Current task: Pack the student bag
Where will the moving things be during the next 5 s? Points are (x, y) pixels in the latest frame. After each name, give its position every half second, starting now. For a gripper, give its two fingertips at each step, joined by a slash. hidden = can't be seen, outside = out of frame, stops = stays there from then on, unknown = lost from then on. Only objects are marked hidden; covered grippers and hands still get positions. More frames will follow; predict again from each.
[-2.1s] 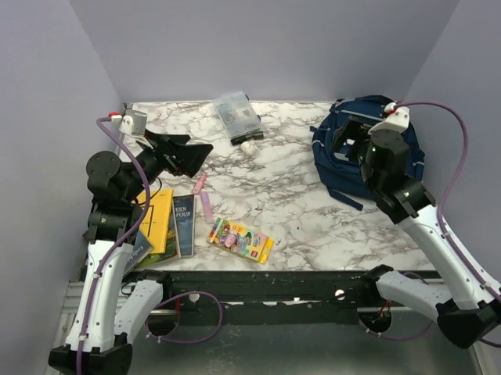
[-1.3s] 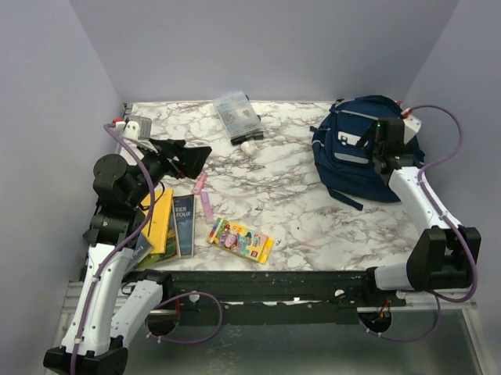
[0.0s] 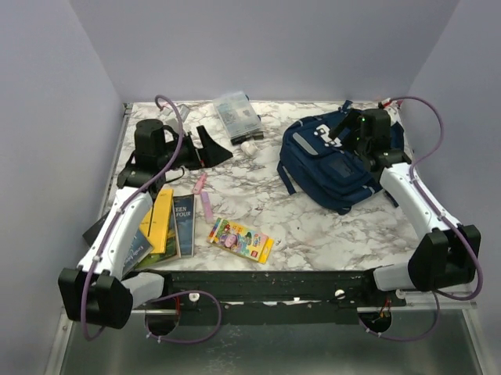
navy blue backpack: (339, 159) (339, 159) (341, 179) (336, 182) (343, 183) (373, 194) (366, 207) (364, 206) (348, 197) (332, 188) (318, 180)
robot's left gripper: (214, 156)/(232, 153) (240, 175)/(255, 171) (247, 182)/(262, 178) (271, 209)/(288, 205) (304, 212)/(318, 204) (320, 164)/(334, 155) (267, 136)/(287, 131) (271, 177)/(290, 177) stops
robot's right gripper: (332, 131)/(354, 146) (349, 152)/(369, 167) (344, 181)/(354, 202) (359, 166)/(374, 186) (348, 191)/(364, 210) (325, 196)/(335, 211) (314, 177)/(329, 189) (335, 194)/(353, 211) (292, 166)/(307, 181) (332, 176)/(350, 191) (304, 190)/(322, 201)

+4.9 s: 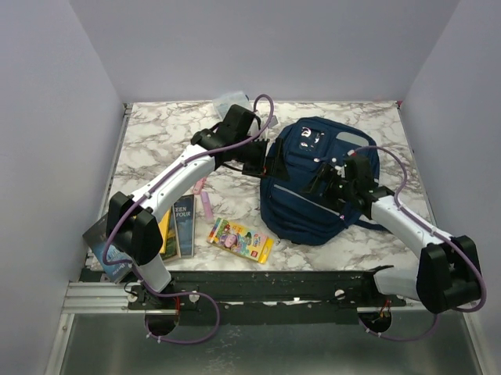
navy blue backpack: (318, 180) (316, 180) (307, 178) (303, 177) (302, 176) (303, 177) (305, 177) (308, 176) (320, 176) (314, 180) (313, 185)
robot's left gripper: (269, 177)/(288, 178) (268, 176)/(288, 177) (268, 179)/(289, 179) (272, 187)/(292, 190) (286, 215)/(306, 223) (304, 223)/(314, 225) (307, 220)/(315, 221) (306, 222)/(306, 222) (288, 214)/(288, 214) (289, 224)/(289, 224) (296, 229)/(296, 229)
robot's right gripper: (303, 190)/(319, 201) (332, 195)/(350, 210) (307, 202)/(324, 213) (309, 206)/(319, 213) (308, 210)/(308, 211) (309, 211)/(309, 211) (310, 210)/(310, 210) (312, 210)/(312, 210) (326, 207)/(326, 207) (335, 192)/(345, 198) (319, 210)/(328, 226)

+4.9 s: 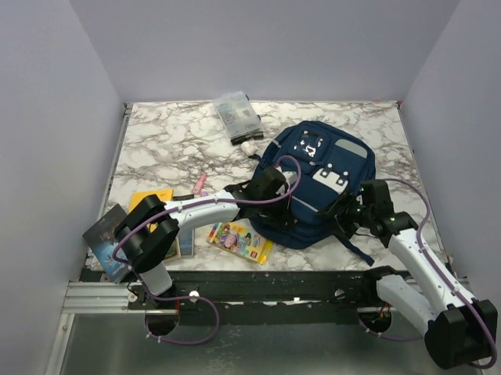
navy blue backpack: (313, 184) (313, 187) (313, 187) (311, 187) (314, 181) (315, 176) (315, 174) stops
robot's left gripper: (294, 228)/(294, 228) (300, 230)/(300, 230) (303, 229)/(303, 229) (259, 205)/(259, 205) (262, 181)/(262, 181) (240, 181)/(256, 178) (218, 200)/(239, 198) (203, 215)/(224, 211) (197, 218)/(219, 212) (202, 226)/(222, 214) (210, 231)/(231, 220)
robot's right gripper: (317, 213)/(327, 226) (315, 211)/(320, 230) (319, 219)/(319, 219) (322, 217)/(322, 217) (323, 210)/(323, 210) (321, 193)/(332, 205) (302, 197)/(321, 200) (240, 259)/(259, 241) (237, 256)/(253, 234) (236, 256)/(252, 235) (243, 252)/(267, 244)

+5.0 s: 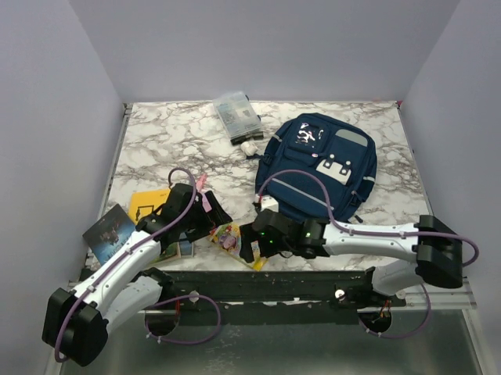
colorful yellow crayon box: (238, 245) (237, 244) (237, 243) (236, 243) (238, 243) (237, 241) (243, 240) (242, 232) (240, 229) (240, 226) (240, 222)
robot's left gripper: (210, 231)/(231, 220) (214, 227)/(235, 218) (214, 227)/(235, 218) (215, 225)/(235, 216) (212, 226)/(233, 218) (213, 224)/(234, 215) (213, 249)/(228, 231) (227, 247)/(232, 225) (230, 243)/(232, 225) (232, 238)/(235, 222) (233, 228)/(233, 223)
robot's right gripper: (242, 252)/(266, 244) (267, 258)/(274, 261) (266, 259)/(268, 260) (259, 253)/(260, 254) (269, 254)/(275, 260) (260, 253)/(260, 253) (268, 254)/(268, 254) (264, 247)/(264, 247) (262, 243)/(262, 243) (261, 241)/(261, 241) (259, 239)/(259, 239)

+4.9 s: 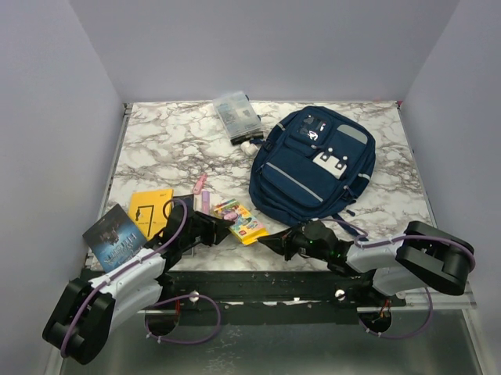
navy blue backpack: (312, 166) (312, 166) (312, 166) (312, 166) (312, 166) (311, 168) (305, 175) (300, 180) (301, 184) (302, 188) (308, 190)
colorful yellow crayon box: (240, 222) (241, 221) (241, 220) (233, 214) (229, 211) (235, 212) (251, 210) (265, 205) (277, 200) (288, 195) (293, 198)
robot's left gripper: (233, 228)/(233, 222) (234, 224)/(235, 220) (234, 221)/(236, 218) (224, 220)/(226, 218) (220, 215)/(222, 214) (226, 214)/(228, 212) (245, 208)/(246, 206) (257, 203)/(258, 201) (270, 194)/(272, 192) (279, 198)/(287, 187) (257, 204)/(268, 194)
robot's right gripper: (259, 239)/(259, 239) (266, 232)/(269, 239) (272, 175)/(300, 173) (281, 193)/(301, 181) (293, 194)/(299, 190) (297, 188)/(297, 188) (276, 180)/(276, 180) (279, 187)/(279, 187) (276, 190)/(276, 190) (289, 186)/(289, 186) (298, 191)/(298, 191)

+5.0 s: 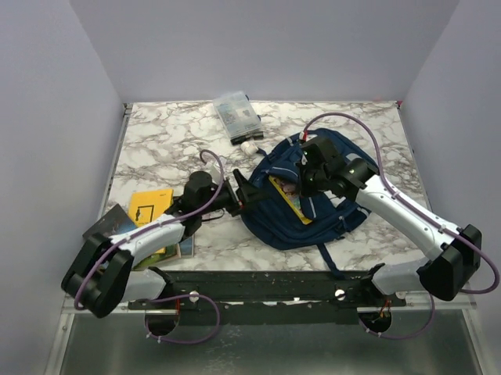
navy blue backpack: (308, 190) (314, 196) (314, 196) (314, 196) (314, 196) (314, 196) (314, 196) (314, 196) (315, 199) (318, 207) (319, 207)
robot's left gripper: (257, 204)/(269, 195) (247, 178)/(258, 171) (240, 203)/(252, 195) (249, 202)/(258, 197) (255, 201)/(262, 197) (244, 217)/(255, 212) (251, 215)/(254, 213) (252, 215)/(253, 214) (252, 215)/(253, 215) (252, 222)/(252, 222) (255, 213)/(255, 213)
robot's right gripper: (298, 190)/(298, 190) (292, 215)/(303, 214) (274, 181)/(294, 188) (271, 174)/(292, 176) (261, 176)/(280, 172) (258, 183)/(265, 178) (259, 187)/(263, 184) (255, 194)/(259, 191) (256, 194)/(256, 194) (256, 208)/(256, 208) (251, 197)/(251, 197)

